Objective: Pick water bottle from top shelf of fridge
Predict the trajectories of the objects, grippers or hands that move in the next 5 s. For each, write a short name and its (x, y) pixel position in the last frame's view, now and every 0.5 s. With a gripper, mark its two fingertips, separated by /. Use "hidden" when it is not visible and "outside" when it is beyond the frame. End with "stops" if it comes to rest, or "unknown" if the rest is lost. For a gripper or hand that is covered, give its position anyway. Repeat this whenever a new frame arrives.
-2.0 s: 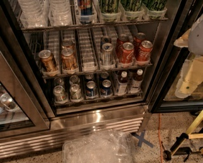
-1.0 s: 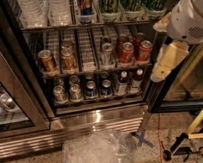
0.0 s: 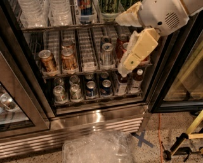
robot gripper with yellow fingers: (121, 74)/(116, 20) (106, 76)/(106, 21) (64, 84)/(77, 23) (23, 98)/(49, 30) (1, 89)/(40, 22) (0, 90)/(37, 21) (0, 90)/(34, 26) (0, 76)/(47, 26) (0, 59)/(61, 23) (0, 50)/(62, 22) (0, 50)/(55, 21)

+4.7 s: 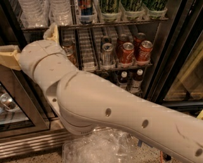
robot gripper with yellow fingers: (0, 52)/(54, 24) (0, 49)/(55, 20) (0, 47)/(56, 22) (2, 43)/(61, 23) (7, 33)/(73, 19) (11, 28)/(72, 16) (18, 16)/(70, 7) (24, 7)/(69, 0) (34, 2)/(72, 0) (39, 2)/(77, 0) (40, 2)/(78, 0)

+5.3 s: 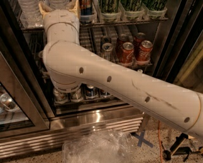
clear plastic water bottle: (59, 6) (59, 6) (59, 6) (59, 6) (59, 6) (59, 6) (59, 6) hidden hidden hidden (42, 2)
robot gripper with yellow fingers: (40, 2)/(77, 0) (41, 0)/(75, 0) (40, 0)/(74, 0) (40, 0)/(72, 0) (42, 0)/(71, 0) (45, 0)/(71, 0) (48, 0)/(69, 0) (47, 0)/(68, 0) (40, 0)/(62, 0) (30, 0)/(54, 0) (29, 6)/(55, 3)

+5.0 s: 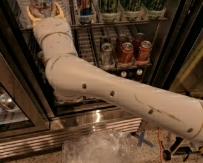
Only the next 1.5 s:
clear plastic water bottle: (42, 2) (51, 15) (55, 25) (56, 31)
robot gripper with yellow fingers: (29, 6)/(55, 3) (40, 25)/(64, 22) (45, 37)/(68, 34) (46, 43)/(69, 39)

